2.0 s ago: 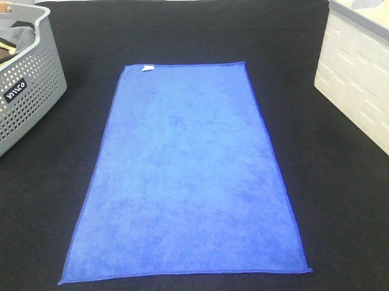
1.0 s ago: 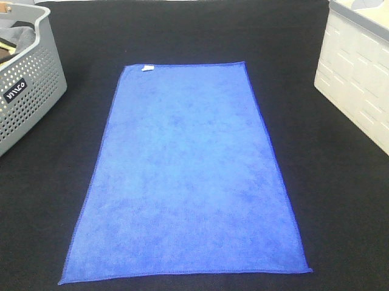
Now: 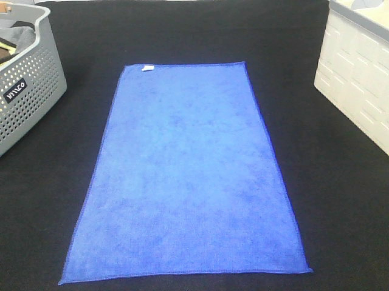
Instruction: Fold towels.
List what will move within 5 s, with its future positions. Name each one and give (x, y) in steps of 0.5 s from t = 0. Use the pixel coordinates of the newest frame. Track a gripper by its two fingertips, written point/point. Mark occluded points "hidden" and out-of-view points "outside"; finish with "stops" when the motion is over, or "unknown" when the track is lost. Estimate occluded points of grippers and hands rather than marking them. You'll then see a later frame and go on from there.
left gripper: outside outside outside outside outside outside (25, 177)/(4, 193) (45, 196)/(20, 213) (66, 216)/(36, 233) (81, 229)/(51, 245) (84, 230)/(65, 241)
right gripper: outside outside outside outside outside outside (352, 194)/(383, 215) (325, 203)/(359, 224) (298, 213)/(336, 233) (279, 222)/(316, 240) (277, 228)/(302, 242)

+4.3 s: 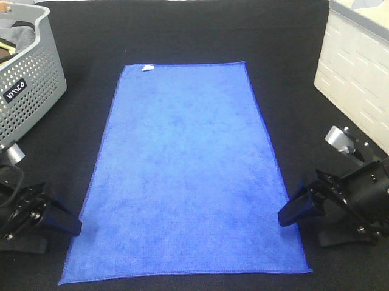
blue towel: (185, 178) (185, 178) (184, 177) (183, 179) (181, 189) (180, 184) (181, 158) (182, 136) (182, 121) (182, 111) (182, 105)
left gripper: (80, 229)/(46, 247) (83, 229)/(61, 242) (86, 230)/(75, 238) (82, 239)/(79, 243) (67, 262)/(64, 267) (64, 248)/(61, 253) (79, 191)/(76, 195) (98, 129)/(95, 133) (107, 92)/(104, 95) (113, 73)/(110, 76) (121, 69)/(116, 73)
right gripper: (280, 219)/(320, 239) (277, 226)/(306, 242) (275, 233)/(293, 244) (277, 242)/(285, 249) (290, 260)/(294, 265) (289, 241)/(293, 246) (273, 178)/(276, 182) (256, 118)/(259, 121) (242, 84)/(246, 87) (241, 74)/(244, 76) (242, 65)/(248, 68)

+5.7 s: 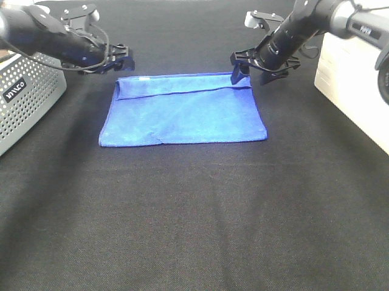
blue towel: (183, 110) (183, 110) (183, 110) (183, 110) (183, 110) (182, 113) (180, 115) (178, 117) stops
left gripper: (133, 66)/(105, 71) (124, 92)/(92, 96) (119, 109)/(89, 117) (122, 123)/(93, 134) (130, 127)/(103, 132) (114, 140)/(109, 141) (108, 128)/(103, 130) (102, 117)/(97, 119) (102, 101)/(98, 104) (109, 99)/(103, 102) (114, 102)/(95, 111)
right gripper: (233, 82)/(263, 82) (242, 91)/(272, 96) (248, 100)/(276, 111) (248, 120)/(276, 130) (241, 122)/(263, 125) (250, 128)/(255, 127) (254, 125)/(259, 125) (258, 121)/(262, 122) (253, 108)/(257, 109) (246, 107)/(250, 107) (246, 105)/(250, 105)

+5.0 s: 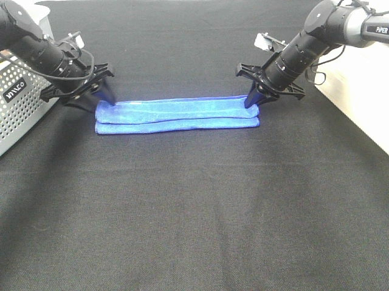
blue towel: (177, 115) (177, 115) (177, 115) (175, 115) (139, 104) (172, 109) (182, 112) (183, 112) (183, 112) (184, 113) (186, 112)
left gripper: (114, 102)/(95, 111) (119, 103)/(88, 115) (126, 112)/(98, 121) (116, 113)/(111, 115) (83, 70)/(78, 72) (172, 86)/(166, 87) (216, 80)/(191, 97) (178, 50)/(149, 70) (154, 35)/(127, 53) (156, 37)/(128, 54) (155, 40)/(127, 57)
right gripper: (246, 105)/(250, 105) (237, 93)/(270, 104) (238, 94)/(271, 105) (238, 95)/(272, 105) (236, 98)/(270, 109) (242, 73)/(278, 85) (246, 60)/(283, 73) (217, 41)/(250, 67) (159, 79)/(192, 98) (164, 90)/(192, 111) (200, 90)/(227, 107)

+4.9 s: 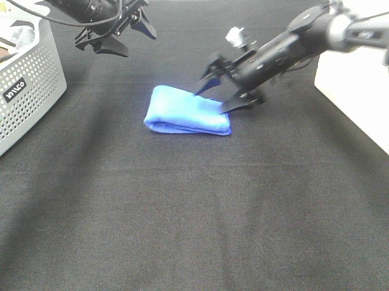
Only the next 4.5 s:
left gripper: (156, 38)/(128, 55) (132, 46)/(105, 59) (68, 33)/(40, 42) (34, 25)/(6, 33) outside outside outside outside outside outside
right gripper: (196, 93)/(222, 111) (228, 73)/(261, 86) (263, 68)/(305, 76) (322, 103)/(359, 113) outside outside outside outside outside outside

